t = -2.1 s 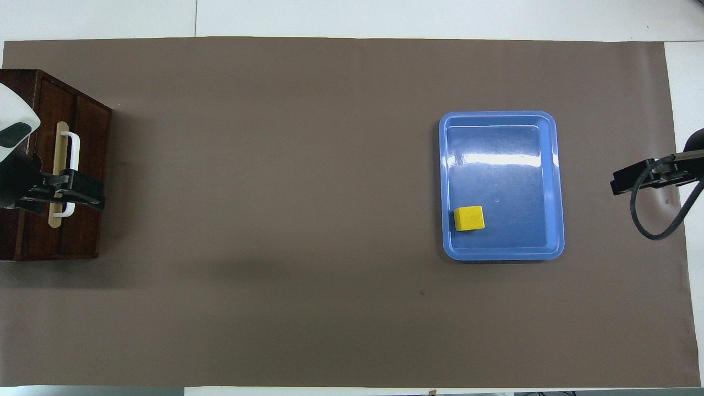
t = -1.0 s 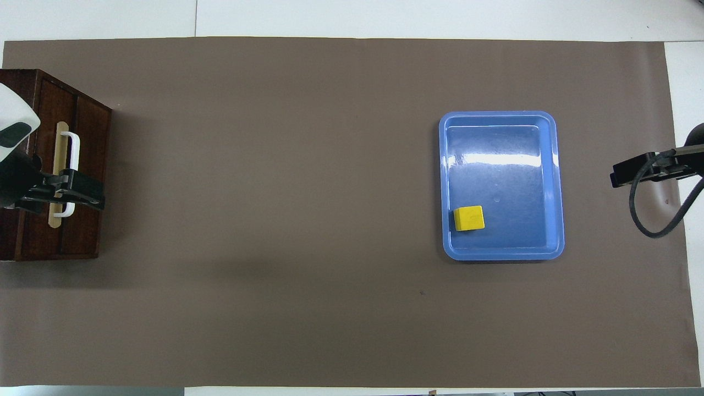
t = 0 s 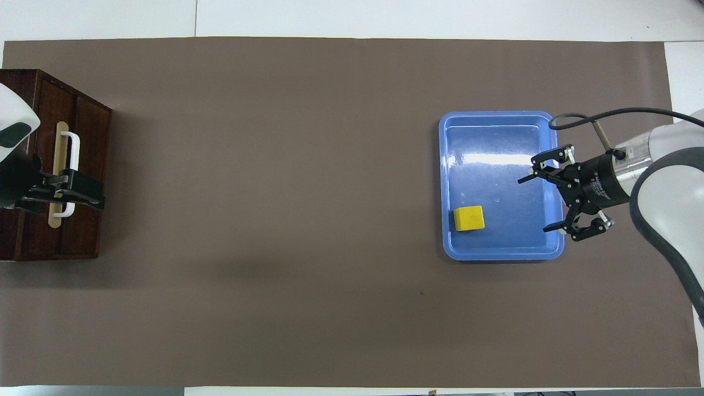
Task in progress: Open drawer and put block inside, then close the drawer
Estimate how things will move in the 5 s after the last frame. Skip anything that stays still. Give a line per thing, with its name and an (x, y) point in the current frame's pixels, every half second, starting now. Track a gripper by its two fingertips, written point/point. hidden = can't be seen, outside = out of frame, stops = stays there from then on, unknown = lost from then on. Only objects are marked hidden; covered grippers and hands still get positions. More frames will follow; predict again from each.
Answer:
yellow block: (470, 218) (470, 218) (470, 218) (470, 218) (469, 218) (468, 217) (467, 213) (465, 192) (444, 174) (414, 171) (401, 167)
wooden drawer with white handle: (40, 168) (40, 168) (40, 168) (40, 168) (40, 168) (40, 168) (40, 168) (43, 168) (72, 167) (89, 167) (89, 167)
robot's left gripper: (99, 202)/(39, 206) (99, 202)/(39, 206) (99, 202)/(39, 206) (100, 203)/(40, 206) (118, 184)/(57, 188) (131, 162)/(75, 153) (109, 160)/(58, 150) (120, 172)/(72, 161) (197, 167)/(151, 160) (208, 153)/(158, 156) (208, 153)/(158, 156)
robot's right gripper: (546, 225)/(522, 181) (503, 229)/(492, 186) (487, 232)/(479, 192) (481, 226)/(474, 187) (475, 231)/(469, 192) (472, 228)/(467, 196) (470, 223)/(466, 201) (471, 201)/(466, 176) (446, 186)/(440, 158) (420, 183)/(414, 154) (382, 179)/(379, 150)

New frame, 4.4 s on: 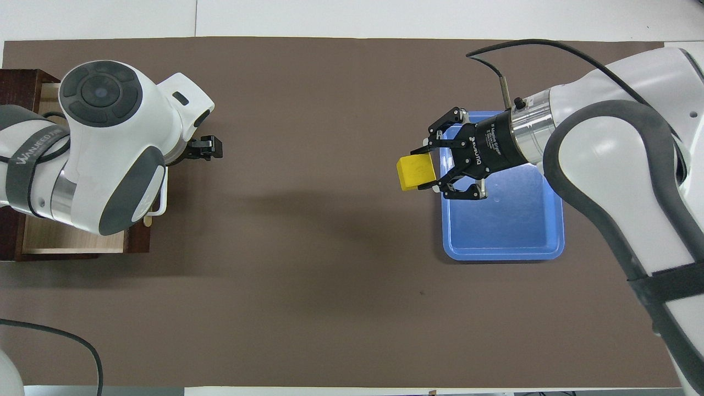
yellow block: (416, 172) (403, 167) (390, 163) (403, 153) (413, 150) (404, 155) (381, 166) (378, 166) (378, 166) (375, 162) (273, 138)
robot's left gripper: (208, 167)/(161, 166) (208, 153)/(158, 156) (208, 153)/(158, 156) (219, 157)/(170, 169) (245, 154)/(199, 180) (335, 126)/(325, 178) (364, 142)/(367, 193) (364, 150)/(369, 187) (366, 154)/(370, 183) (364, 151)/(368, 180) (269, 126)/(270, 155)
robot's right gripper: (423, 185)/(416, 155) (383, 180)/(380, 150) (383, 179)/(380, 149) (411, 163)/(411, 133) (415, 164)/(414, 134) (408, 167)/(407, 138) (381, 181)/(379, 151) (382, 181)/(379, 151) (382, 180)/(379, 150) (387, 189)/(384, 138) (417, 174)/(414, 122)

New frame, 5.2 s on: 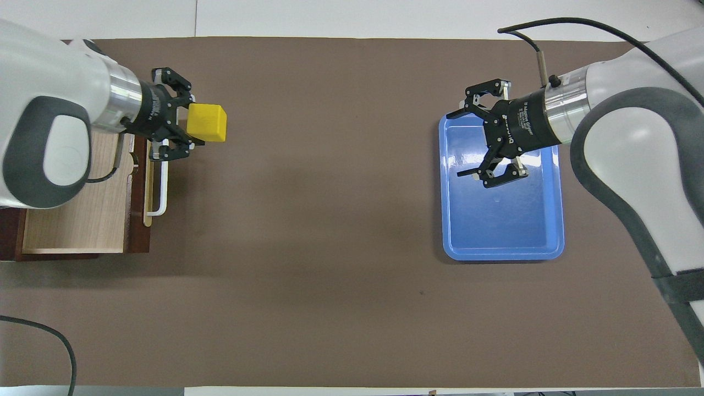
yellow block: (207, 123) (145, 143) (105, 162) (110, 175) (108, 176) (97, 176) (81, 174) hidden hidden hidden hidden
wooden drawer with white handle: (89, 167) (89, 167) (89, 167) (89, 167) (88, 168) (80, 169) (61, 168) (43, 168) stops
robot's left gripper: (198, 110)/(198, 139) (90, 110)/(88, 140) (105, 154)/(100, 179) (92, 137)/(82, 183) (175, 137)/(164, 181) (141, 133)/(135, 177) (82, 129)/(79, 174) (63, 131)/(60, 176) (56, 134)/(51, 179) (88, 131)/(60, 173) (120, 171)/(63, 189)
robot's right gripper: (460, 171)/(450, 119) (565, 183)/(525, 146) (650, 175)/(593, 168) (679, 174)/(620, 182) (675, 181)/(617, 186) stops

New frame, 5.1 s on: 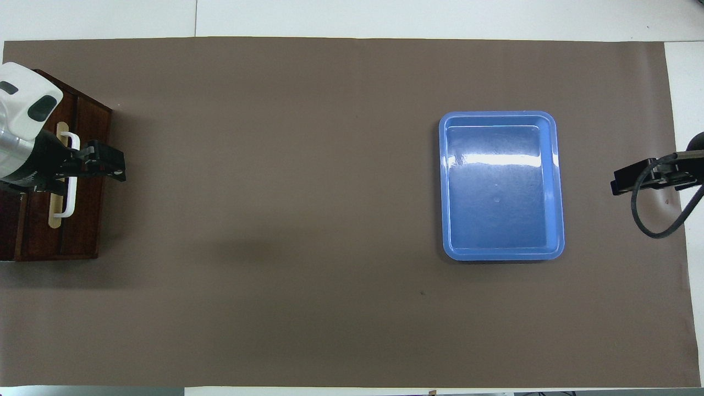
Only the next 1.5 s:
robot's left gripper: (120, 174)/(64, 187) (132, 177)/(75, 184) (132, 181)/(74, 186) (130, 185)/(72, 188)

